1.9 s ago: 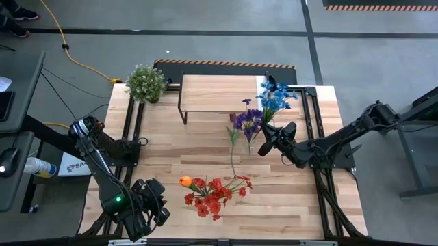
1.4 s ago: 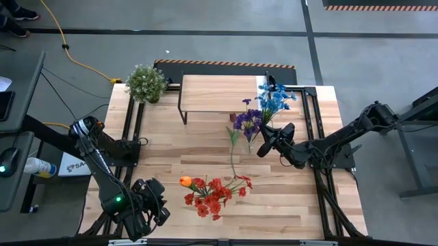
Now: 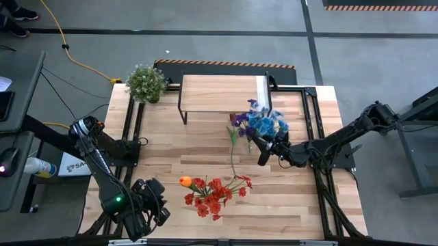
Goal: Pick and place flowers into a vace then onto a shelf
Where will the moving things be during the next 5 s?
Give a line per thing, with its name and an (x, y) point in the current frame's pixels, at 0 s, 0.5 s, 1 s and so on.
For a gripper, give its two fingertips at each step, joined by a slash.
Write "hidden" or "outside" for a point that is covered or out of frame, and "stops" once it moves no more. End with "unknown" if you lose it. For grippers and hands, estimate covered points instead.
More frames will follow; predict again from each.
blue flower bunch: (264, 125) (264, 130) (264, 136) stops
robot's left gripper: (163, 198)/(167, 203) (163, 198)/(167, 203) (163, 198)/(167, 203) (163, 198)/(167, 203) (163, 198)/(167, 203) (163, 198)/(167, 203) (165, 195)/(169, 200) (164, 171)/(169, 176) (170, 129)/(175, 133) (184, 107)/(190, 107) (203, 112)/(208, 112)
robot's right gripper: (250, 136)/(254, 132) (253, 142)/(257, 136) (257, 144)/(260, 137) (259, 149)/(262, 140) (267, 150)/(269, 142) (273, 165)/(272, 158) (278, 170)/(273, 163) (283, 168)/(276, 162) (284, 167)/(277, 160) (284, 167)/(278, 160) (294, 169)/(286, 163)

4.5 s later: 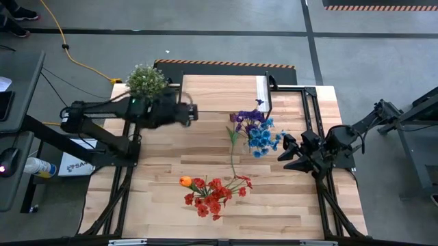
robot's left gripper: (184, 107)/(190, 107) (203, 112)/(208, 112) (211, 121)/(217, 120) (209, 118)/(215, 118) (213, 129)/(218, 128) (220, 136)/(225, 135) (223, 137)/(227, 136) (223, 141)/(228, 140) (226, 142)/(231, 141) (225, 145)/(230, 144) (227, 150)/(232, 149)
robot's right gripper: (284, 167)/(278, 160) (294, 169)/(286, 163) (305, 168)/(296, 161) stops

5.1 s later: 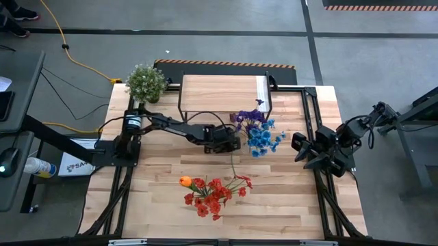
dark red tulip: (233, 141) (233, 141) (232, 141) (232, 141) (231, 141) (228, 140) (223, 138) (219, 137) (217, 138) stops
robot's left gripper: (228, 150)/(233, 149) (228, 150)/(233, 149) (228, 150)/(232, 150) (229, 150)/(231, 150) (229, 151)/(230, 151) (227, 151)/(227, 150) (222, 141)/(222, 141) (218, 142)/(219, 142) (214, 150)/(214, 150) (213, 146)/(214, 146) (215, 149)/(216, 149)

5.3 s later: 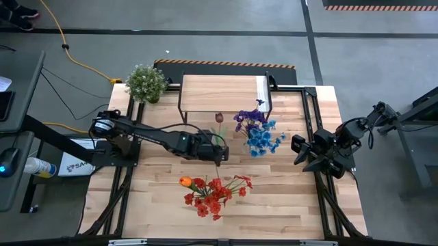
dark red tulip: (218, 141) (220, 139) (220, 134) (217, 123) (212, 103) (221, 86) (234, 87) (247, 95) (259, 111) (266, 122) (267, 128)
robot's left gripper: (216, 151)/(217, 151) (218, 151)/(219, 151) (220, 150)/(221, 150) (214, 137)/(215, 137) (210, 119)/(211, 119) (217, 106)/(218, 107) (230, 105)/(231, 106) (239, 115)/(240, 116) (252, 133)/(252, 134) (255, 138)/(256, 139) (255, 144)/(255, 146)
robot's right gripper: (303, 170)/(294, 165) (303, 170)/(294, 165) (303, 170)/(294, 165) (303, 171)/(294, 165) (303, 170)/(295, 165) (310, 164)/(301, 157) (320, 156)/(311, 147) (312, 150)/(305, 141) (292, 150)/(287, 141) (277, 152)/(273, 142) (274, 145)/(270, 135)

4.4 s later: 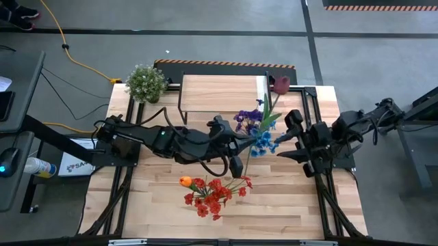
dark red tulip: (266, 121) (266, 127) (267, 131) (269, 132) (271, 133) (272, 133) (272, 133) (273, 133) (276, 130) (290, 120) (296, 117)
robot's left gripper: (255, 137)/(256, 138) (254, 144)/(255, 145) (255, 144)/(255, 146) (254, 145)/(255, 146) (258, 147)/(258, 149) (258, 147)/(258, 148) (259, 148)/(259, 149) (259, 148)/(259, 149) (259, 148)/(259, 149) (253, 141)/(256, 150) (241, 131)/(244, 140)
robot's right gripper: (278, 153)/(274, 142) (273, 145)/(269, 135) (274, 149)/(268, 138) (271, 151)/(263, 135) (271, 146)/(263, 130) (272, 146)/(263, 131) (266, 147)/(259, 133) (265, 143)/(261, 135) (264, 138)/(264, 137) (281, 126)/(281, 126) (282, 121)/(282, 121)

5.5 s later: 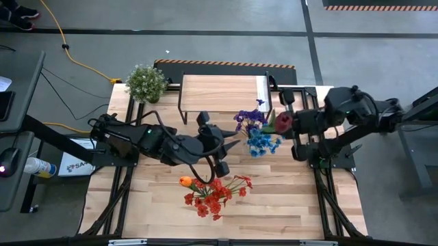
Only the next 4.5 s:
dark red tulip: (272, 128) (255, 132) (245, 129) (242, 127) (239, 126) (235, 126) (233, 126) stops
robot's left gripper: (237, 132)/(241, 141) (220, 129)/(224, 136) (197, 118)/(203, 123) (188, 103)/(194, 108) (186, 108)/(192, 113) stops
robot's right gripper: (260, 131)/(260, 131) (246, 138)/(246, 138) (235, 132)/(235, 132) (233, 131)/(233, 131) (232, 128)/(232, 128) (230, 130)/(230, 130) stops

